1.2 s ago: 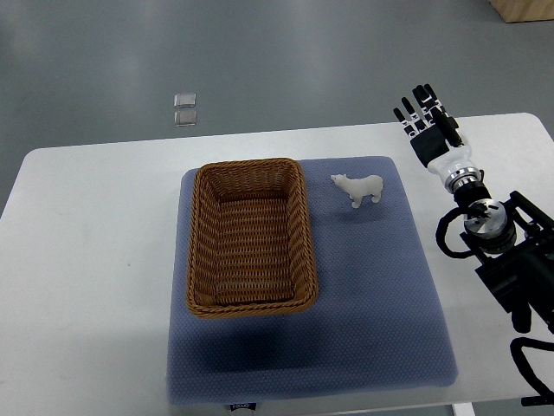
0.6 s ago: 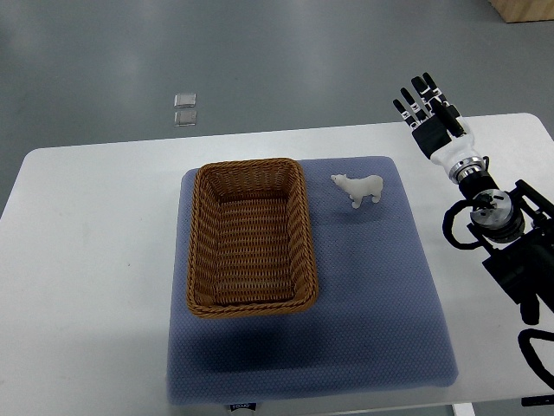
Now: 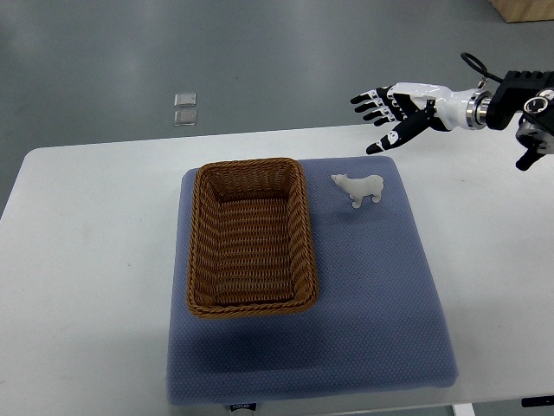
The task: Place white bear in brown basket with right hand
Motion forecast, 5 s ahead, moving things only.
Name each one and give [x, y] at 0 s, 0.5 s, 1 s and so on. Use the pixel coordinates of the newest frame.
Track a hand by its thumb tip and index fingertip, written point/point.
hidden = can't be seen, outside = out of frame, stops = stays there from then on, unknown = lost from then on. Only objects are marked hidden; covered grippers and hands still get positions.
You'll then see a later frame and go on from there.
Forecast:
white toy bear: [358, 189] [358, 189] [359, 189] [359, 189] [357, 164] [326, 115] [264, 129] [209, 212] [222, 232] [229, 231] [232, 231]
black and white robot hand: [369, 151]/[352, 101] [370, 180]/[345, 134] [367, 191]/[349, 156] [364, 203]/[352, 177] [361, 176]/[352, 151] [333, 129]/[321, 101] [273, 142]/[257, 113] [216, 224]/[202, 198] [229, 244]/[215, 218] [241, 241]/[222, 212] [257, 212]/[228, 162]

